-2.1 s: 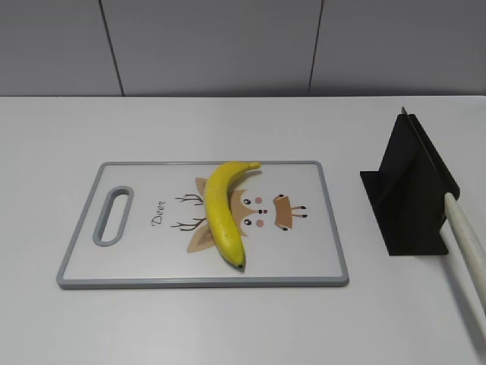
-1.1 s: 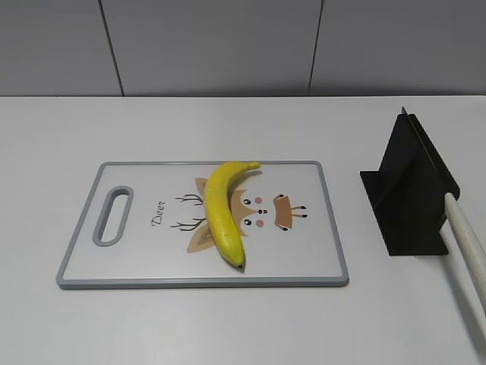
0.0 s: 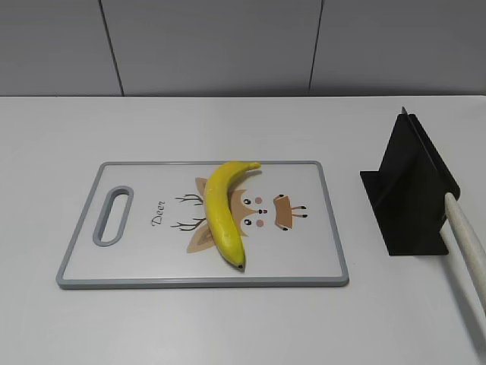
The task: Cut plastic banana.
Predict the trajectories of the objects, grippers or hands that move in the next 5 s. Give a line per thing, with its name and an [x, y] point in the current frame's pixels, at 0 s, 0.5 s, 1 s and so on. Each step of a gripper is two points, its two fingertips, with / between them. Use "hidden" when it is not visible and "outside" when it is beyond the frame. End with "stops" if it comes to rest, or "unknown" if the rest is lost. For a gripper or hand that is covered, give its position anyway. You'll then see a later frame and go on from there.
robot's right gripper: outside outside outside [470, 252]/outside [465, 264]/outside [452, 265]/outside [455, 278]/outside [456, 264]/outside [454, 264]/outside [464, 264]/[484, 263] [463, 256]/[481, 255]

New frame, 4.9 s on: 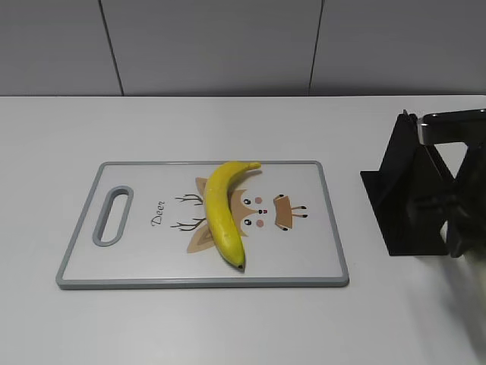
white-handled kitchen knife: [452, 205] [459, 190] [463, 178] [467, 150] [450, 124] [402, 102] [356, 105] [317, 119] [285, 129] [274, 128] [270, 129]
robot's left gripper: outside outside outside outside outside outside outside [85, 46]/[77, 89] [181, 71]/[167, 111] [196, 105]/[183, 139] [188, 118]/[182, 133]
robot's right gripper: [463, 260]/[481, 259] [474, 240]/outside [481, 230]/outside outside outside [441, 135]/[455, 128] [413, 155]/[420, 144] [379, 135]/[383, 125] [338, 143]/[339, 132] [327, 141]/[328, 130] [324, 140]/[324, 129]

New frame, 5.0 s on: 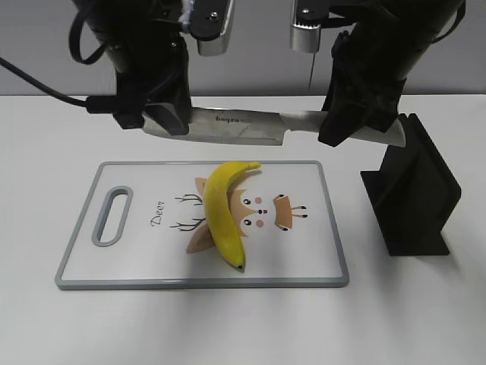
white-handled kitchen knife: [270, 128] [267, 140] [263, 161] [261, 185] [262, 187] [263, 178] [263, 169] [261, 157] [277, 142] [307, 85] [373, 60]
robot's left gripper: [191, 116]/[183, 134] [183, 135]/[183, 135] [188, 163]/[188, 163] [194, 194]/[194, 194] [197, 196]/[197, 196] [198, 197]/[198, 197] [195, 174]/[195, 174] [200, 146]/[197, 158] [183, 92]/[184, 124] [93, 44]/[114, 65] [23, 53]/[51, 64]
robot's right gripper: [324, 140]/[324, 129] [321, 146]/[322, 135] [313, 176]/[313, 166] [309, 211]/[310, 202] [310, 212]/[311, 203] [310, 211]/[311, 202] [313, 187]/[314, 178] [312, 174]/[313, 165] [318, 165]/[321, 156] [330, 113]/[337, 106] [396, 83]/[410, 78]

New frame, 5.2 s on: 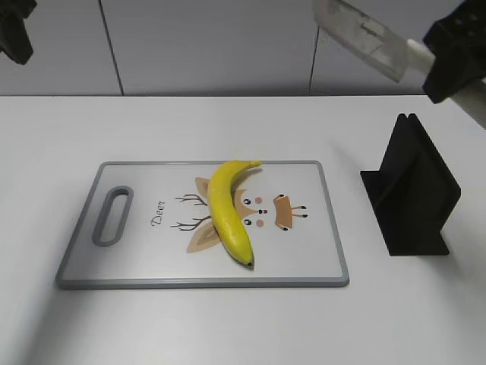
white-handled kitchen knife: [407, 58] [469, 106] [480, 143] [479, 146] [470, 168] [460, 181] [453, 195] stops
robot's left gripper: outside/[28, 61] outside outside outside stops
robot's right gripper: [443, 93]/[458, 90] outside outside outside outside [477, 228]/outside [463, 243]/[480, 244] [462, 247]/[479, 248] [463, 241]/[480, 241] [463, 241]/[479, 242] [462, 245]/[479, 245]

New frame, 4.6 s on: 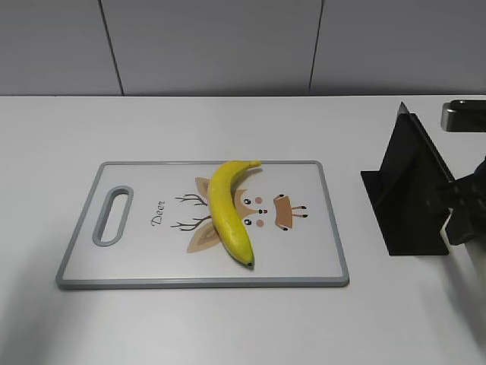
robot's right gripper: [462, 245]/[479, 245] [462, 244]/[480, 245] [452, 234]/[478, 234] [437, 184]/outside [467, 104]/outside outside outside outside outside outside outside

